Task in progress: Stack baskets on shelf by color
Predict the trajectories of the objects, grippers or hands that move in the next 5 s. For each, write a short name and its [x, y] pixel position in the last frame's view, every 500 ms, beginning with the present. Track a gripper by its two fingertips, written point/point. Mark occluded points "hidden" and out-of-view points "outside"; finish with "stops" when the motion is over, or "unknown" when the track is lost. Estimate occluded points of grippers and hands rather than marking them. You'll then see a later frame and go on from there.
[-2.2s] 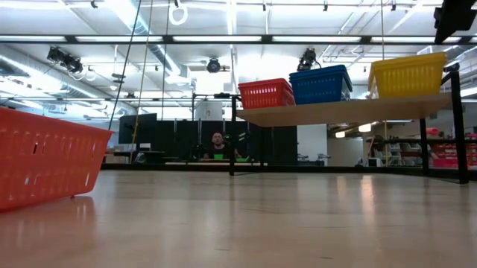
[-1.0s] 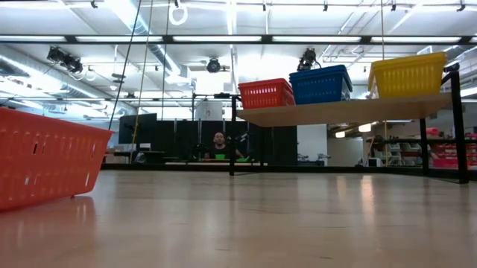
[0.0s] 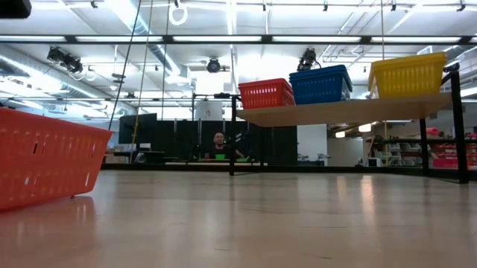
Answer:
red plastic basket: [39, 159] [39, 159] [40, 159] [48, 159] [82, 129] [140, 80] [225, 38] [260, 21] [260, 45] [267, 59] [267, 64]
robot's left gripper: outside outside outside outside outside [122, 71]/[121, 71] [227, 44]/[227, 44] [261, 27]/[261, 27] [261, 45]/[261, 45] [270, 66]/[270, 66] [266, 70]/[265, 70]
robot's right gripper: outside outside outside outside outside outside outside outside outside/[360, 9] outside/[362, 15] outside/[356, 18]

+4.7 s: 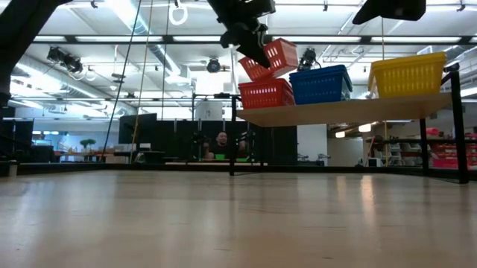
red plastic basket: [268, 60] [266, 66] [265, 79] [266, 92] stops
robot's left gripper: [269, 67]/[269, 67] [266, 70]/[265, 70] [267, 74]/[264, 76] [268, 54]/[266, 56] outside outside outside outside outside outside outside
robot's right gripper: outside/[359, 17] outside/[356, 18] outside/[356, 18] outside/[355, 2] outside outside outside outside outside outside outside

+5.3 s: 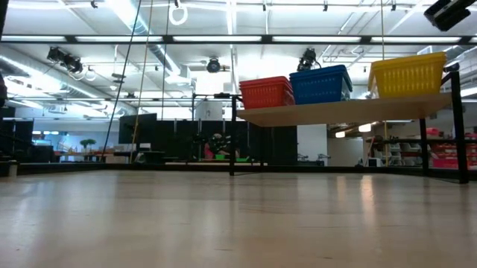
robot's left gripper: outside outside outside outside [160, 21]/[160, 21] [137, 27]/[137, 27] [137, 42]/[136, 40] [137, 86]/[137, 85] stops

